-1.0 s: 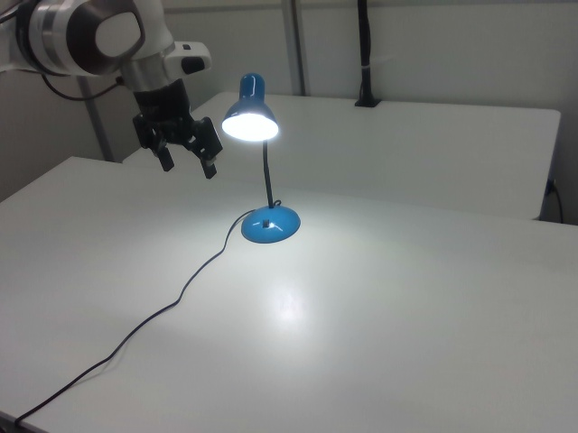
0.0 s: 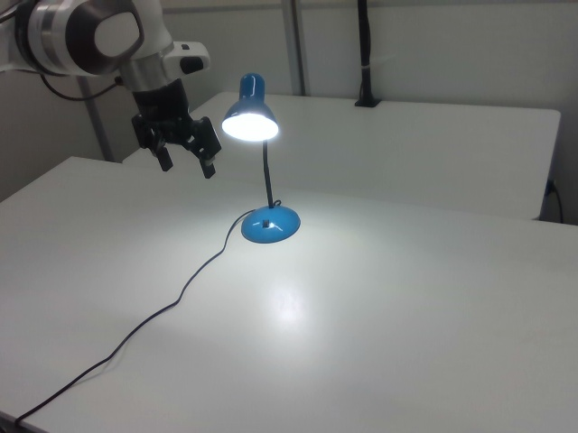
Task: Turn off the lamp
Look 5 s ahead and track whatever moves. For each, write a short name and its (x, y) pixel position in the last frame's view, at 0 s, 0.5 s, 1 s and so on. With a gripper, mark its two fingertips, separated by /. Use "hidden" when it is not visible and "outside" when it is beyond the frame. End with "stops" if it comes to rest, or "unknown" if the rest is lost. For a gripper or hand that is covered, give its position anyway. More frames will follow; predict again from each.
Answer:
gripper: (210, 175)/(171, 169) (214, 175)/(169, 176) (222, 191)/(185, 192) (233, 205)/(227, 205) (247, 211)/(246, 211) (254, 221)/(254, 221) (261, 218)/(260, 218) (264, 219)/(264, 219) (262, 221)/(261, 221) (264, 223)/(264, 223) (266, 225)/(266, 225)

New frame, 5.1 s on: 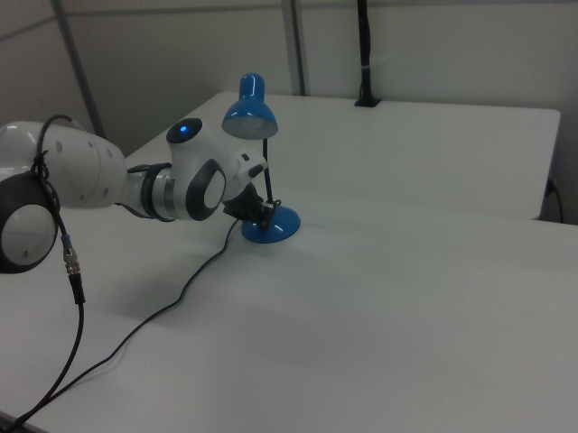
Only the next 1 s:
gripper: (267, 227)/(266, 227) (269, 230)/(265, 229) (247, 216)/(212, 213)

